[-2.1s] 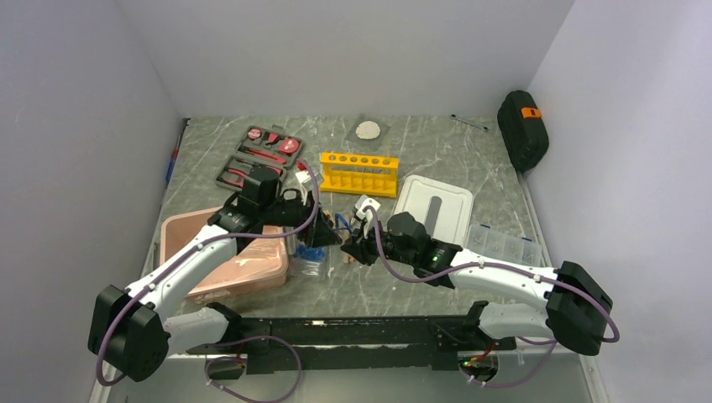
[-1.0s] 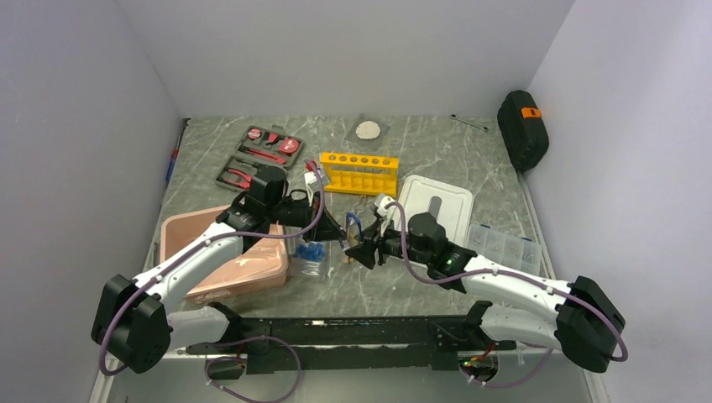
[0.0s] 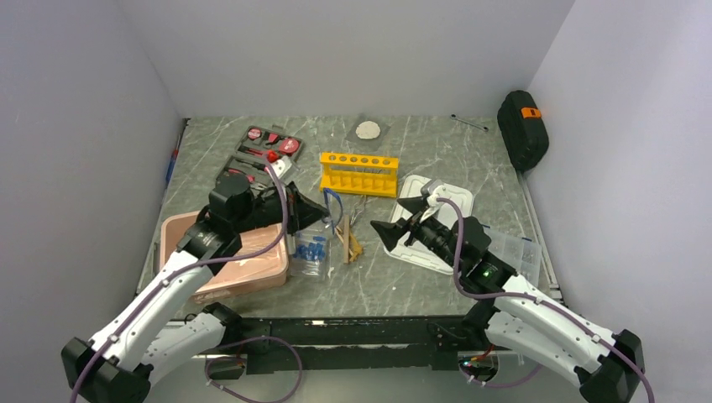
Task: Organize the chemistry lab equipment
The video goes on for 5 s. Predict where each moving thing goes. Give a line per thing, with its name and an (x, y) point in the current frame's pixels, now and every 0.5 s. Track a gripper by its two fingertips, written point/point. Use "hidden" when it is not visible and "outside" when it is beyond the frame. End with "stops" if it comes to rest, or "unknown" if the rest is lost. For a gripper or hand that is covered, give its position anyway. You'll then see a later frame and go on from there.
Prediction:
blue-framed safety glasses: (330, 208) (259, 192) (235, 205) (244, 239) (255, 252) (262, 250) stops
robot's left gripper: (328, 211)/(328, 211) (256, 178)/(256, 178) (235, 192)/(235, 192) (249, 223)/(249, 223) (262, 236)/(263, 235) (251, 238)/(270, 230) (222, 223)/(254, 211) (226, 183)/(261, 182) (226, 187)/(262, 188) stops
robot's right gripper: (372, 221)/(397, 200) (374, 218)/(401, 202) (389, 208)/(420, 199) (401, 207)/(434, 202) (406, 209)/(440, 206) (408, 210)/(442, 207) (402, 210)/(433, 208) (356, 224)/(380, 220) (339, 239)/(352, 235) (340, 243)/(348, 241) (343, 240)/(347, 239)

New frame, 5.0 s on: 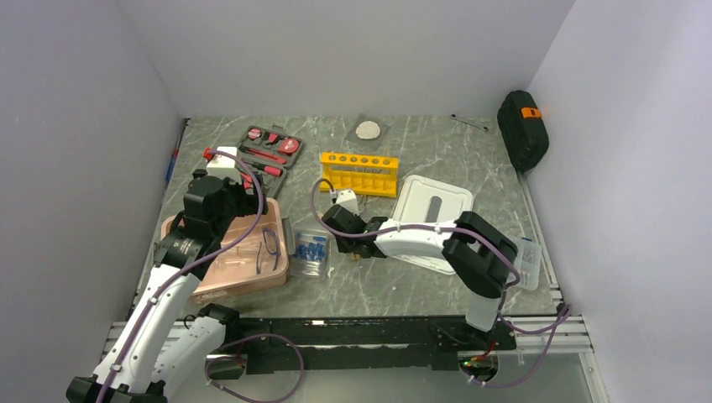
flat tan stick: (348, 237) (345, 223) (331, 227) (328, 226) (327, 225) (286, 211) (250, 226) (257, 231) (266, 236) (271, 242) (274, 245)
robot's left gripper: (229, 187)/(265, 188) (248, 185)/(281, 191) (308, 186)/(329, 199) (324, 197)/(332, 200) (327, 200)/(329, 201) (284, 183)/(287, 183) (237, 199)/(240, 198) (259, 224)/(262, 223) (265, 229)/(269, 228) (259, 230)/(272, 227) (228, 213)/(261, 208)
robot's right gripper: (343, 240)/(347, 239) (343, 232)/(348, 231) (320, 221)/(324, 218) (318, 226)/(322, 222) (317, 228)/(328, 219) (328, 219)/(358, 201) (371, 208)/(402, 202) (380, 208)/(411, 205) (386, 208)/(417, 207) (386, 208)/(417, 207) (373, 223)/(403, 216)

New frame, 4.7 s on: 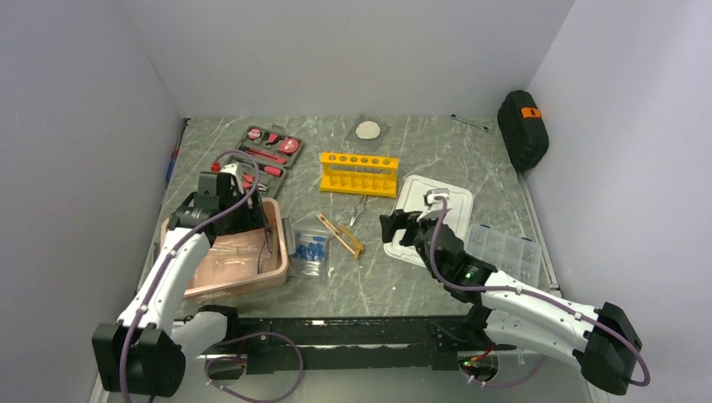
yellow test tube brush: (354, 242) (354, 242) (354, 242) (354, 242) (358, 228) (363, 210) (345, 207) (333, 216) (333, 219) (311, 221) (266, 225)
robot's left gripper: (241, 226)/(267, 221) (219, 187)/(254, 184) (219, 192)/(255, 190) (222, 192)/(258, 190) (221, 192)/(257, 191) (238, 185)/(271, 191) (298, 184)/(319, 196) (321, 196)/(328, 197) (331, 203)/(331, 203) (320, 203)/(320, 203) (264, 205)/(264, 205)
robot's right gripper: (381, 215)/(412, 211) (362, 229)/(386, 222) (353, 245)/(374, 241) (350, 248)/(363, 247) (358, 245)/(359, 245) (366, 220)/(367, 220) (345, 213)/(346, 212) (333, 221)/(333, 220) (333, 220)/(334, 219) (329, 222)/(354, 208) (357, 210)/(387, 201)

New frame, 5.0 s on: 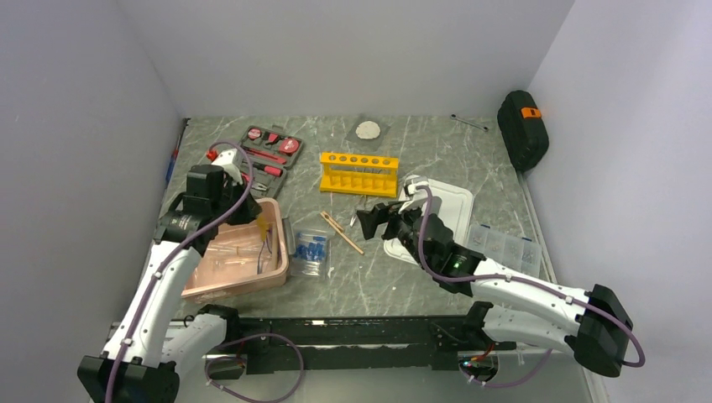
yellow test tube brush: (261, 225) (261, 242) (265, 248) stops
wooden test tube clamp: (342, 233) (342, 233) (342, 233) (342, 233) (342, 233) (342, 233) (342, 233) (343, 232) (344, 232) (351, 226) (335, 214)
robot's left gripper: (261, 208)/(261, 208) (261, 230)/(261, 230) (267, 235)/(271, 235) (256, 235)/(273, 233) (229, 217)/(261, 214) (228, 187)/(262, 188) (228, 185)/(263, 186) (229, 184)/(263, 185) (229, 184)/(263, 185) (233, 183)/(267, 185) (281, 183)/(304, 187)
robot's right gripper: (358, 210)/(388, 202) (372, 212)/(401, 207) (372, 214)/(401, 208) (371, 215)/(400, 209) (363, 222)/(392, 211) (340, 234)/(361, 220) (341, 236)/(353, 226) (340, 236)/(347, 229) (341, 236)/(344, 233) (348, 231)/(351, 229) (335, 214)/(338, 212)

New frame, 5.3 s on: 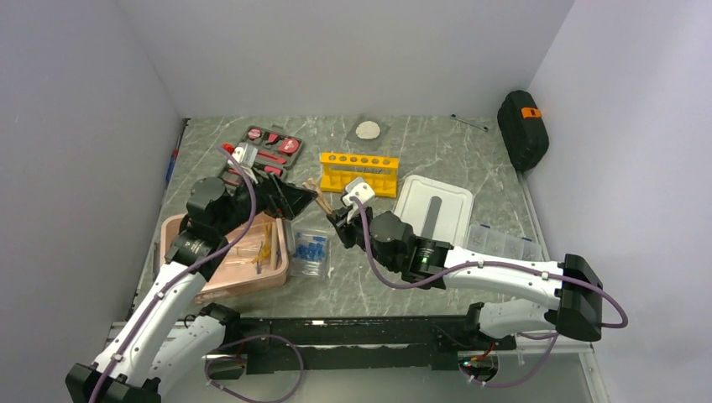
wooden test tube clamp: (326, 207) (323, 205) (323, 204) (288, 198) (272, 215) (257, 233) (260, 242) (266, 244) stops
robot's left gripper: (296, 186)/(316, 192) (314, 190)/(323, 191) (322, 190)/(324, 190) (281, 179)/(283, 179) (252, 203)/(254, 203) (257, 224)/(259, 224) (261, 230)/(263, 230) (258, 230)/(269, 229) (237, 218)/(262, 216) (221, 186)/(254, 184) (222, 189)/(257, 188)
robot's right gripper: (328, 214)/(331, 211) (325, 211)/(328, 209) (325, 212)/(332, 208) (346, 206)/(376, 193) (368, 204)/(397, 196) (370, 205)/(400, 197) (371, 205)/(401, 198) (373, 207)/(403, 200) (373, 209)/(404, 203) (353, 205)/(383, 203) (349, 213)/(377, 212)

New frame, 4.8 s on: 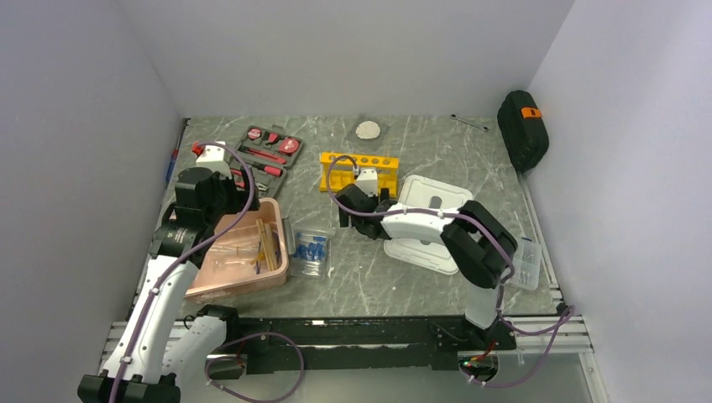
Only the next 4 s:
robot's right gripper: (349, 215)/(378, 213) (354, 211)/(375, 211) (360, 208)/(369, 208) (365, 210)/(374, 209) (364, 205)/(389, 202) (398, 189)/(415, 188) (388, 186)/(398, 186) (384, 182)/(388, 182) (377, 176)/(379, 176)

